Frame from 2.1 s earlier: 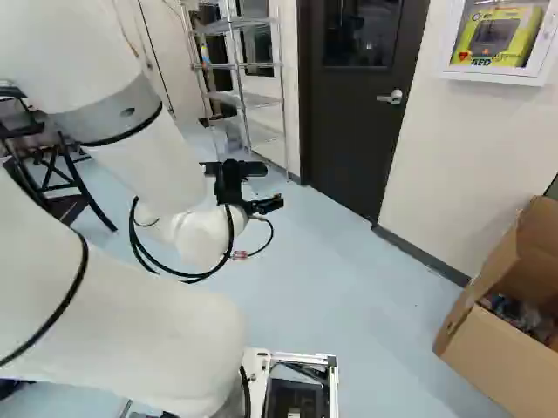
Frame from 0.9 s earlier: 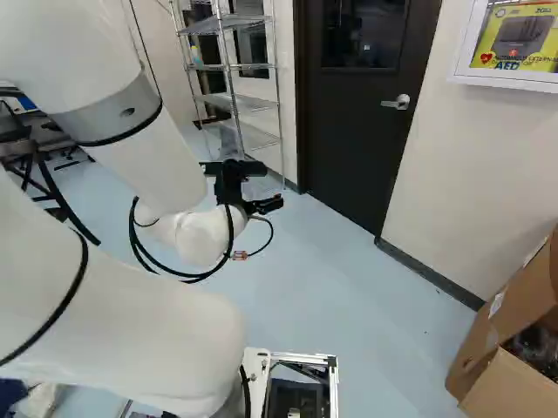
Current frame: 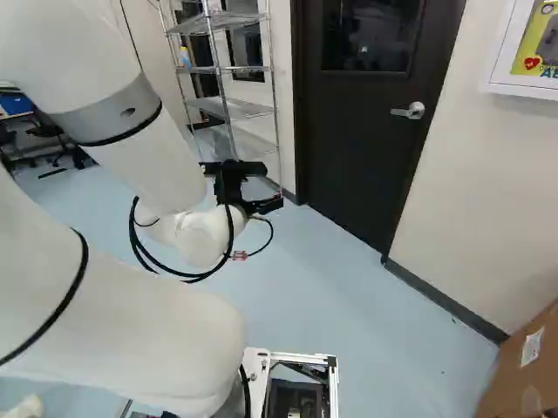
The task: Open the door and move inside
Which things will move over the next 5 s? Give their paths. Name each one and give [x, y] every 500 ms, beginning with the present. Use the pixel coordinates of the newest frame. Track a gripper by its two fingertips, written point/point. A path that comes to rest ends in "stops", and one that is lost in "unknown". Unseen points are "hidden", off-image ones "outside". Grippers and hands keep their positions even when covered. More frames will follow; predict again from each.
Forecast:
dark door with window and silver lever handle: [370, 111] [352, 113] [315, 116] [276, 118] [247, 122] [246, 126] [243, 130] [239, 131] stops
black two-finger gripper: [282, 200]/[245, 199] [282, 200]/[245, 199] [282, 200]/[245, 199] [282, 200]/[245, 199] [282, 200]/[245, 199] [282, 200]/[245, 199] [282, 200]/[245, 198] [281, 199]/[245, 197] [281, 198]/[244, 196] [283, 185]/[247, 183] [286, 172]/[249, 170]

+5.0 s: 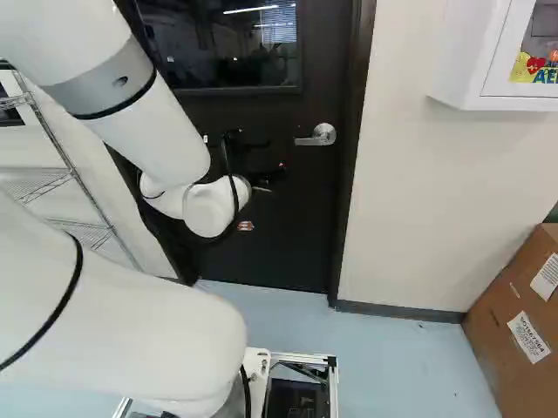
black two-finger gripper: [286, 172]/[249, 170] [289, 159]/[253, 157] [295, 145]/[258, 144] [303, 133]/[265, 132] [310, 124]/[273, 123] [311, 123]/[275, 123] [310, 132]/[276, 131] [310, 143]/[277, 141] [310, 153]/[278, 151] [310, 163]/[279, 161] [310, 169]/[281, 167]

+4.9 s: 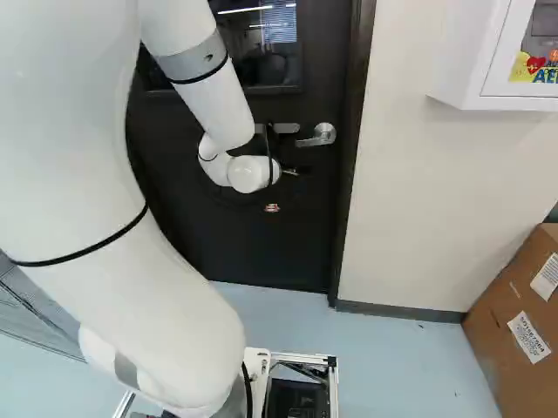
black two-finger gripper: [310, 169]/[281, 167] [310, 171]/[282, 168] [318, 172]/[291, 166] [321, 170]/[296, 163] [321, 164]/[297, 157] [321, 159]/[298, 153] [320, 156]/[298, 150] [320, 154]/[299, 148] [318, 154]/[296, 149] [309, 152]/[287, 149] [300, 151]/[278, 148]

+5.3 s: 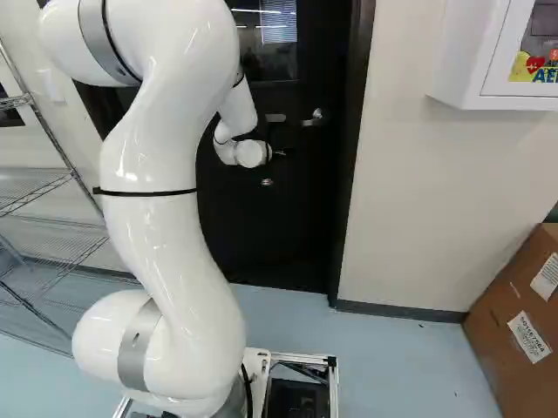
black two-finger gripper: [295, 150]/[272, 148] [289, 148]/[267, 146] [284, 146]/[263, 144] [282, 145]/[262, 144] [281, 145]/[261, 143] [279, 145]/[259, 143] [278, 145]/[257, 143] [275, 145]/[253, 144] [272, 146]/[249, 145] [269, 148]/[245, 146] [267, 152]/[241, 150]

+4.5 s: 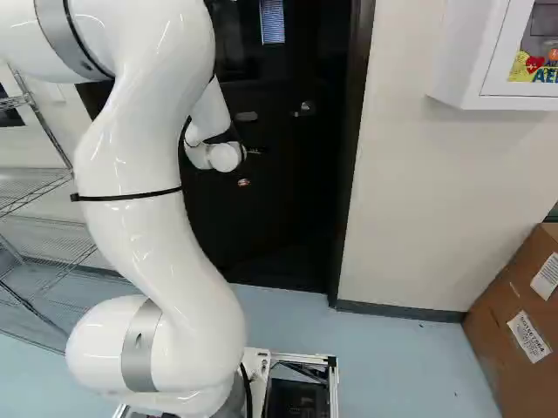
dark door with window and silver lever handle: [224, 118] [224, 118] [224, 118] [224, 118] [224, 118] [224, 118] [224, 118] [223, 119] [221, 123] [217, 128] [215, 135]
black two-finger gripper: [269, 148]/[245, 146] [267, 152]/[241, 150] [265, 156]/[237, 154] [267, 160]/[236, 158] stops

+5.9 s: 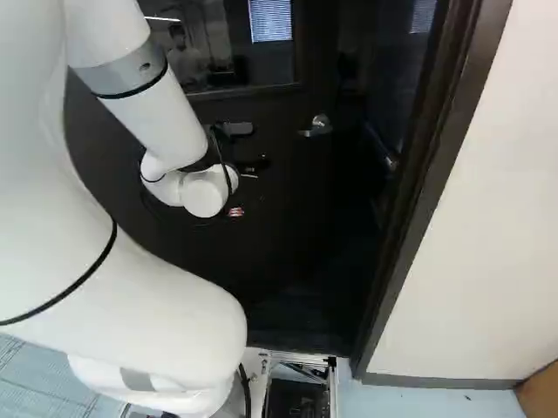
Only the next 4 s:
dark door with window and silver lever handle: [211, 146] [207, 145] [203, 143] [195, 140] [186, 138] [177, 137] [169, 136] [163, 134] [157, 134]
black two-finger gripper: [269, 162]/[235, 160] [268, 160]/[235, 158] [267, 158]/[235, 156] [262, 153]/[234, 151] [257, 149]/[230, 147] [250, 146]/[226, 144] [245, 143]/[222, 142] [241, 142]/[219, 141] [235, 141]/[214, 139]

